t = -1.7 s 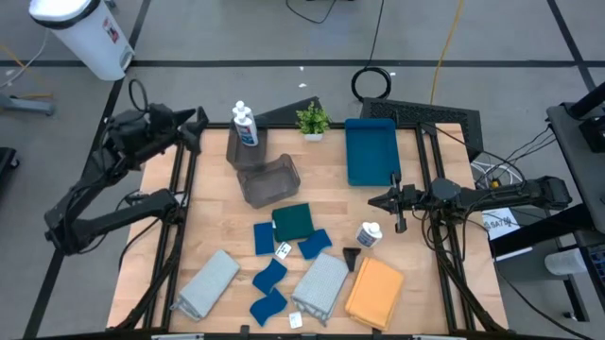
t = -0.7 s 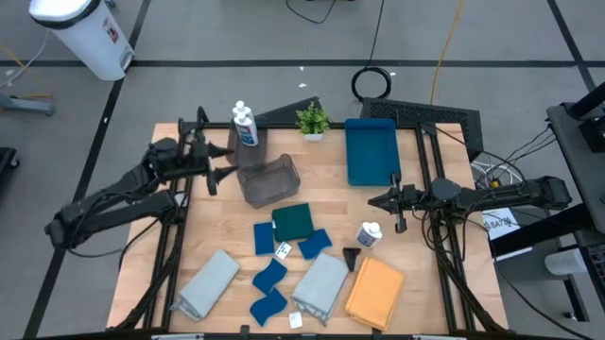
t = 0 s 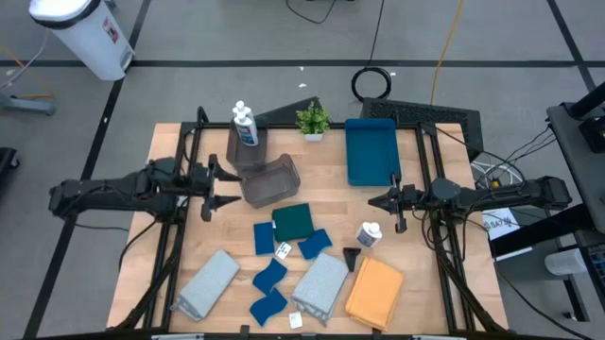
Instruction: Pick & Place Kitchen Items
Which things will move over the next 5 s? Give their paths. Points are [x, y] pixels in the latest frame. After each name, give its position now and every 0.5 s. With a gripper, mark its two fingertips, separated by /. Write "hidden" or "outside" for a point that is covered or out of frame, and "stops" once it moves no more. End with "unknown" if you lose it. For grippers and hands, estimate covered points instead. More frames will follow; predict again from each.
robot's left gripper: [244, 180]/[243, 197] [241, 186]/[240, 204] [221, 180]/[220, 198] [229, 186]/[228, 203] [236, 193]/[234, 210] stops
robot's right gripper: [369, 202]/[369, 202] [369, 202]/[369, 202] [369, 202]/[369, 202] [369, 202]/[369, 202] [369, 202]/[369, 202] [369, 202]/[369, 202] [369, 201]/[369, 201] [387, 187]/[387, 187] [383, 190]/[383, 188] [388, 212]/[378, 191] [382, 248]/[369, 226]

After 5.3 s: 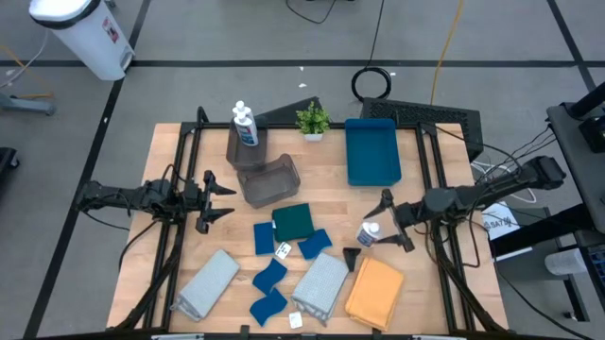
small white soap bottle: [369, 234] [368, 233] [368, 232] [364, 223] [361, 223] [360, 229] stops
robot's right gripper: [372, 240]/[364, 219] [367, 231]/[363, 213] [366, 228]/[363, 217] [363, 219]/[363, 213] [360, 230]/[359, 224] [360, 232]/[356, 219] [360, 230]/[358, 212] [364, 240]/[362, 224] [362, 232]/[362, 219] stops

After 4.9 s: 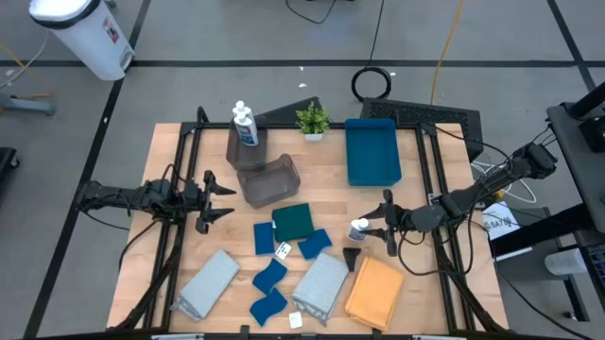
robot's right gripper: [360, 230]/[359, 220] [357, 221]/[358, 213] [357, 220]/[358, 213] [359, 230]/[358, 223] [358, 224]/[358, 214] [358, 222]/[358, 212] stops

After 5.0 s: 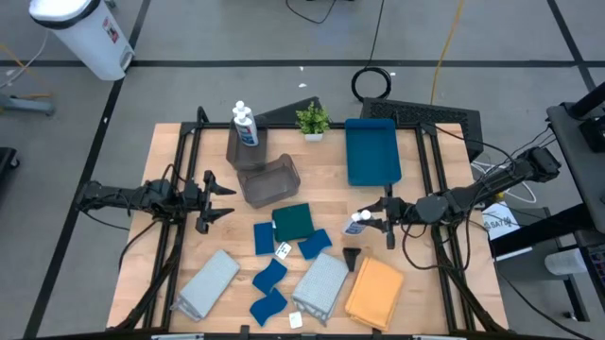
small white soap bottle: [356, 223] [350, 212] [341, 211] [331, 213] [327, 215] [328, 219] [328, 219] [328, 216] [327, 208] [323, 199] [323, 199]
robot's left gripper: [236, 193]/[234, 209] [236, 193]/[234, 209] [238, 194]/[234, 210] [252, 184]/[255, 195] [295, 201]/[296, 216] [326, 215]/[326, 231] [331, 217]/[331, 228] [331, 216]/[331, 222] [330, 201]/[331, 208] [326, 197]/[326, 204] [326, 197]/[326, 205]
robot's right gripper: [358, 218]/[357, 211] [352, 205]/[352, 199] [344, 204]/[344, 197] [333, 206]/[333, 200] [330, 207]/[329, 200] [331, 213]/[330, 206] [331, 213]/[330, 205] [335, 207]/[335, 198] [343, 206]/[344, 190] [334, 212]/[335, 194] [321, 215]/[321, 197]

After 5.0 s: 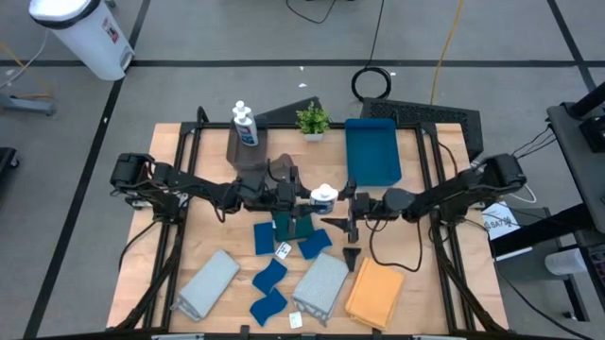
small white soap bottle: [323, 199] [321, 203] [320, 206] [319, 208] [319, 208] [318, 207] [299, 184] [269, 152] [250, 140] [246, 143] [242, 144]
robot's left gripper: [326, 197]/[326, 205] [326, 198]/[326, 205] [315, 191]/[316, 209] [313, 184]/[313, 207] [318, 186]/[318, 205] [318, 192]/[318, 200] [303, 179]/[304, 187] [265, 130]/[270, 136] [248, 122]/[254, 125] [246, 126]/[252, 129] [239, 131]/[244, 133]
robot's right gripper: [321, 215]/[321, 197] [314, 212]/[314, 202] [313, 214]/[313, 209] [314, 216]/[314, 211] [314, 216]/[314, 211] [314, 216]/[314, 210] [314, 217]/[315, 200] stops

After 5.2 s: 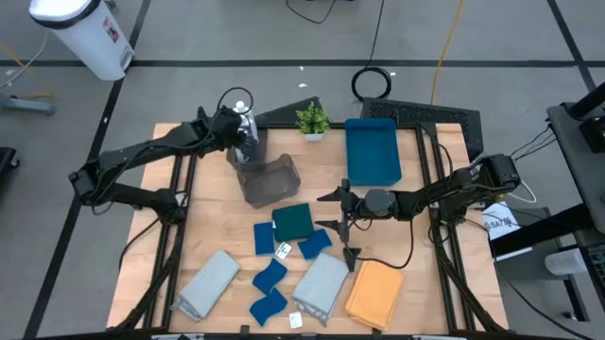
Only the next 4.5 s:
robot's left gripper: [238, 131]/[244, 134] [233, 130]/[246, 137] [223, 120]/[236, 126] [212, 120]/[223, 127] [214, 146]/[221, 156] [222, 162]/[227, 175] [233, 172]/[237, 185] stops
robot's right gripper: [315, 219]/[316, 200] [315, 219]/[316, 200] [315, 219]/[316, 200] [315, 219]/[316, 200] [317, 218]/[319, 199] [332, 215]/[334, 195] [335, 214]/[337, 194] [320, 219]/[320, 200] [296, 220]/[295, 206] [310, 218]/[311, 211]

